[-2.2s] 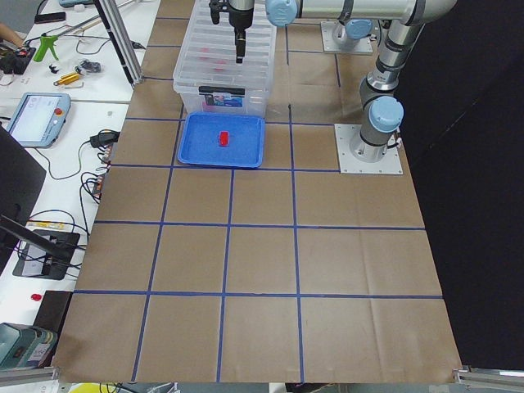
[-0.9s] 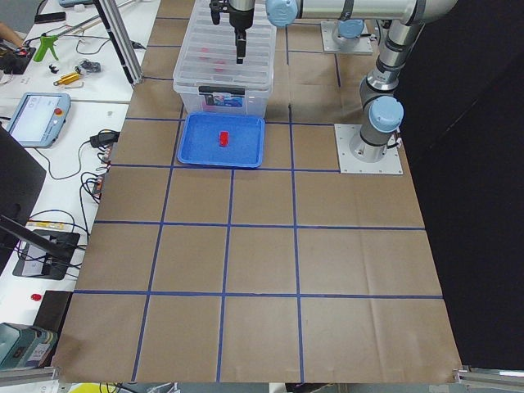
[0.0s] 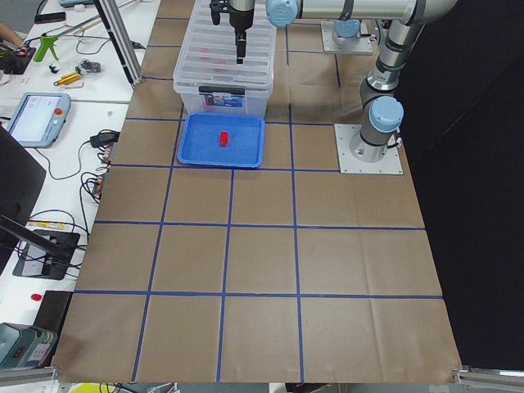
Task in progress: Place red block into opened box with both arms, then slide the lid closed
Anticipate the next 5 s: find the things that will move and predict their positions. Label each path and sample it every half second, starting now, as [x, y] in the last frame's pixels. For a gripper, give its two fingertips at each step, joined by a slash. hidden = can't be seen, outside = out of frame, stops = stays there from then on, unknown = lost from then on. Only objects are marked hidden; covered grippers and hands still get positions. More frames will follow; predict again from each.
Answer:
clear ribbed box lid: [229, 38] [230, 34] [230, 30] [231, 26] [232, 20] [233, 13] stops
robot's left gripper: [240, 63]/[239, 47] [240, 63]/[239, 47] [240, 63]/[239, 47] [240, 63]/[239, 47] [240, 63]/[239, 47] [236, 66]/[241, 49] [230, 70]/[245, 57] [226, 72]/[247, 64] [226, 78]/[249, 73] [226, 89]/[250, 87] [223, 110]/[246, 109]
robot's right gripper: [253, 1]/outside [254, 3]/outside outside outside outside outside outside outside outside outside outside

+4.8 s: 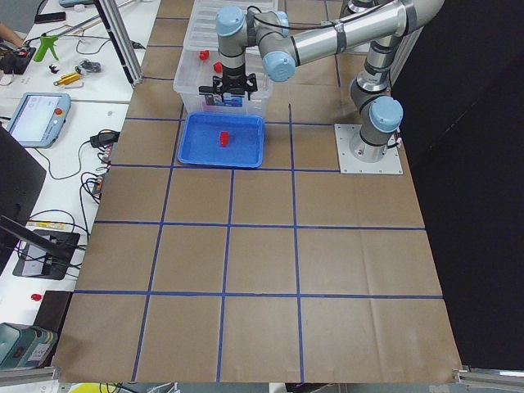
red block: [224, 139] [224, 139] [224, 139] [224, 139] [224, 135] [226, 119] [228, 102] [230, 92] [231, 89] [233, 86] [233, 84]
robot's left gripper: [225, 101]/[248, 99] [218, 121]/[241, 120] [214, 132]/[235, 132] [216, 137]/[236, 136] [222, 138]/[232, 138] [221, 130]/[229, 130] [225, 108]/[234, 107] [229, 77]/[237, 76] [235, 66]/[243, 65] [234, 80]/[241, 79] [231, 92]/[239, 92]

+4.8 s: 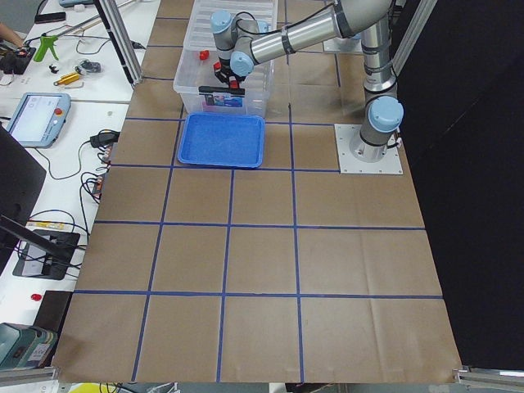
clear ribbed box lid: [233, 10] [233, 10] [233, 10] [233, 10] [233, 10] [233, 10] [233, 11] [233, 12] [232, 16] [231, 24] [230, 31]
robot's left gripper: [232, 88]/[240, 87] [230, 96]/[238, 95] [222, 89]/[240, 88] [228, 67]/[248, 61] [234, 56]/[249, 45] [233, 57]/[241, 42] [238, 60]/[240, 44] [240, 63]/[241, 47] stops

